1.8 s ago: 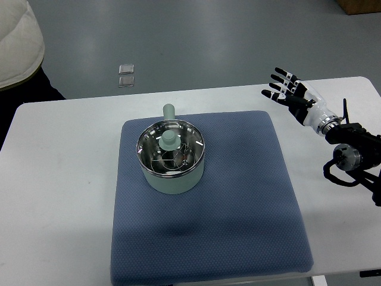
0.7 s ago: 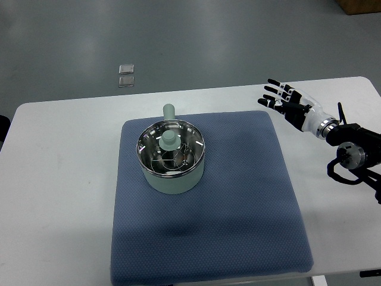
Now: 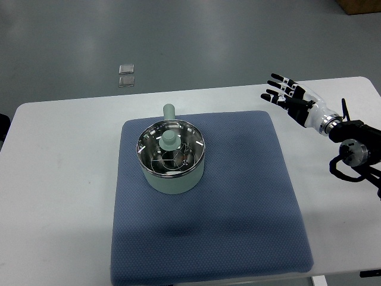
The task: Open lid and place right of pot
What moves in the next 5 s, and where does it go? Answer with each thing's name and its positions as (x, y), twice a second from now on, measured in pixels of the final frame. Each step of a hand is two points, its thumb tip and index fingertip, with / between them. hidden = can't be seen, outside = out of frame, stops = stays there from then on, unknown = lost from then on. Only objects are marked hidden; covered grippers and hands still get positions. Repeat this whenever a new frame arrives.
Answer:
white and black robot hand: (262, 96)/(272, 75) (264, 87)/(274, 64) (225, 87)/(217, 48) (189, 99)/(161, 49) (183, 141)/(141, 107) (185, 147)/(138, 121) (185, 144)/(141, 126) (184, 143)/(149, 132) (182, 142)/(154, 136) (177, 142)/(154, 139) (176, 141)/(156, 140)

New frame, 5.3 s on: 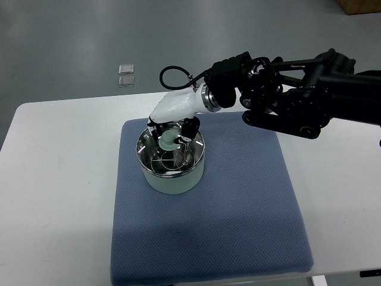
glass lid with green knob: (170, 148) (170, 148) (169, 146) (169, 145) (179, 137) (204, 117) (238, 121) (239, 147) (236, 163) stops
white and black robot hand: (175, 141)/(157, 140) (174, 141)/(159, 141) (174, 139)/(159, 139) (174, 138)/(159, 138) (185, 129)/(169, 129) (210, 110)/(195, 108) (243, 114)/(229, 112) (244, 140)/(230, 138) (244, 156)/(222, 149) (247, 122)/(239, 101) (249, 87)/(257, 53)

